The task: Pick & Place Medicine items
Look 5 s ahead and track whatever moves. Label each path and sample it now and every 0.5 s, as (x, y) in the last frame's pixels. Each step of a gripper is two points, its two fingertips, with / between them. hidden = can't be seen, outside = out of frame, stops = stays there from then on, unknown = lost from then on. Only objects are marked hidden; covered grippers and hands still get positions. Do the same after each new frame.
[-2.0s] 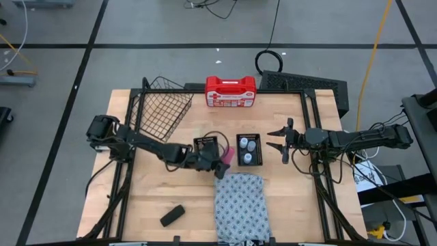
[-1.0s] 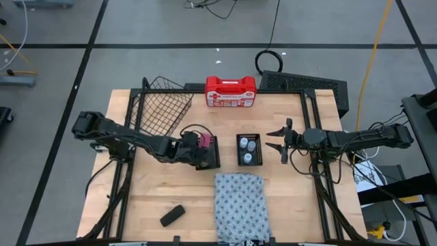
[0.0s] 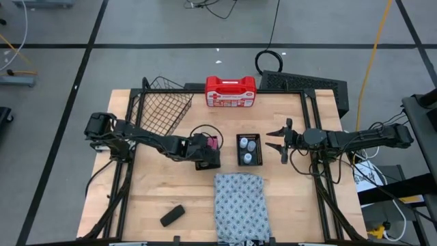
robot's left gripper: (210, 154)/(218, 155) (209, 154)/(217, 155) (208, 153)/(219, 154) (212, 156)/(221, 160) (220, 162)/(218, 177) (210, 168)/(202, 186) (213, 168)/(207, 186) (223, 165)/(221, 182) (237, 165)/(240, 182) (242, 182)/(242, 198) (241, 192)/(240, 207)

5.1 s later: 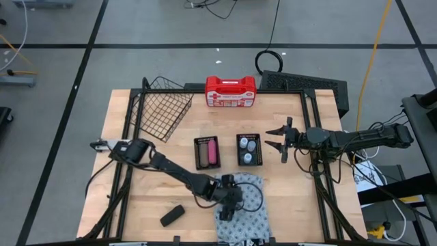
robot's left gripper: (240, 193)/(239, 208) (234, 195)/(235, 206) (236, 204)/(236, 204) (243, 196)/(243, 196) (239, 195)/(239, 195) (236, 195)/(236, 197) (238, 195)/(238, 206) (235, 195)/(234, 207) (232, 201)/(231, 212) (231, 207)/(230, 208) (235, 201)/(234, 206)
robot's right gripper: (265, 140)/(266, 132) (265, 140)/(266, 132) (265, 140)/(266, 133) (264, 140)/(266, 133) (264, 140)/(266, 133) (264, 140)/(266, 133) (264, 140)/(266, 133) (264, 140)/(266, 133) (264, 140)/(265, 133) (264, 141)/(265, 134) (280, 179)/(273, 173)

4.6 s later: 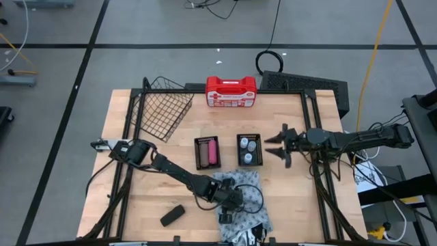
robot's left gripper: (231, 206)/(231, 207) (236, 200)/(235, 206) (237, 199)/(236, 205) stops
robot's right gripper: (264, 148)/(264, 141) (284, 181)/(274, 175) (278, 196)/(270, 187) (268, 187)/(271, 184) (258, 197)/(259, 192) (256, 197)/(258, 190) (257, 202)/(257, 196) (257, 204)/(255, 197) (254, 210)/(252, 196) (250, 198)/(254, 187) (251, 195)/(253, 191)

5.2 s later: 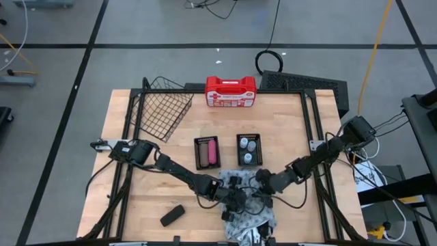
blue patterned hospital gown: (247, 207) (250, 208) (250, 204) (250, 199) (250, 195) (251, 195) (253, 196) (253, 196) (252, 197) (252, 203) (250, 205)
robot's left gripper: (241, 198)/(240, 204) (246, 192)/(245, 200) (241, 181)/(241, 190) (239, 177)/(239, 185) (239, 177)/(239, 185) (238, 177)/(239, 185) (242, 186)/(242, 193) (253, 198)/(254, 204) (246, 205)/(246, 210) (231, 218)/(230, 223) (226, 220)/(225, 225)
robot's right gripper: (251, 196)/(251, 196) (252, 206)/(252, 206) (265, 194)/(265, 194) (252, 189)/(252, 189) (251, 187)/(251, 186) (258, 201)/(255, 194) (263, 198)/(257, 186) (263, 194)/(258, 182) (266, 200)/(260, 190) (284, 209)/(275, 202) (294, 206)/(285, 200)

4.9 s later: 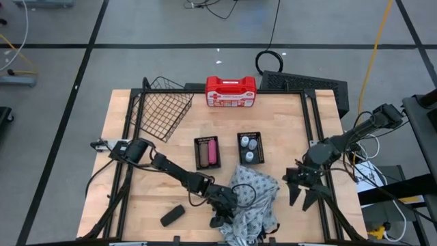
robot's left gripper: (226, 220)/(225, 225) (224, 220)/(222, 225) (224, 219)/(222, 225) (225, 219)/(223, 225) (226, 218)/(224, 224) (227, 218)/(225, 223) (229, 215)/(227, 221) (228, 197)/(227, 204) (250, 199)/(249, 206) (250, 203)/(250, 209) (245, 208)/(245, 214)
robot's right gripper: (303, 211)/(291, 206) (269, 179)/(268, 171) (267, 181)/(268, 178) (262, 187)/(262, 182) (257, 198)/(257, 191) (255, 195)/(255, 192) (257, 198)/(257, 198) (263, 193)/(263, 193) (266, 182)/(266, 182) (264, 187)/(264, 187) (274, 198)/(272, 192)

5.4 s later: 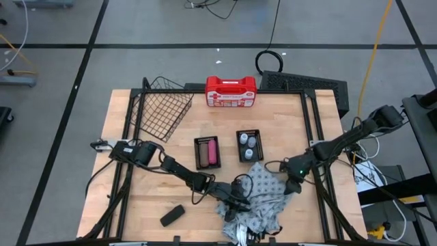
robot's right gripper: (284, 194)/(285, 189) (291, 195)/(293, 191) (274, 187)/(271, 182) (284, 180)/(285, 173) (282, 186)/(284, 181) (282, 193)/(281, 188) (284, 198)/(282, 193) (285, 199)/(281, 195) (286, 200)/(280, 195) (277, 191)/(276, 185) (273, 182)/(275, 175)

